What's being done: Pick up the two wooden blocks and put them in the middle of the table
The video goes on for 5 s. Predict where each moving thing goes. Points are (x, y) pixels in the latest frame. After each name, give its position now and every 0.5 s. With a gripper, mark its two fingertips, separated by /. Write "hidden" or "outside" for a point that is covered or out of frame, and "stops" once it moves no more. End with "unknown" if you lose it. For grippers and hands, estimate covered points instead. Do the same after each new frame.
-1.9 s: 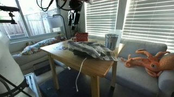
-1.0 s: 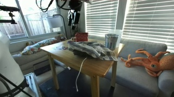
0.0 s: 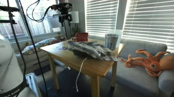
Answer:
gripper: (70, 26)/(63, 27) (72, 29)/(66, 29) (73, 32)/(67, 31) (73, 36)/(68, 35) (75, 37)/(70, 37) (76, 37)/(71, 37) (77, 37)/(72, 37) (77, 37)/(72, 37) (77, 37)/(71, 37) (77, 38)/(72, 38) (76, 39)/(73, 39)

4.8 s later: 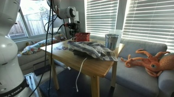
wooden block: (73, 39) (73, 39) (70, 37) (66, 35) (64, 36) (65, 39) (66, 39) (71, 39) (76, 40) (80, 42) hidden
gripper: (77, 39)/(73, 39) (76, 39)/(74, 39) (72, 36)/(70, 36) (65, 34)/(63, 34) (65, 37)/(63, 36) (65, 41)/(63, 40) (65, 41)/(64, 40) (72, 39)/(71, 39) (77, 42)/(75, 41) (80, 44)/(78, 43) (81, 46)/(80, 45)

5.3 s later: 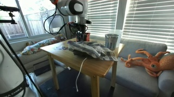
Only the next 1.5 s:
gripper: (82, 45)/(79, 44) (80, 40)/(76, 38) (72, 35)/(67, 34) (70, 35)/(65, 34)

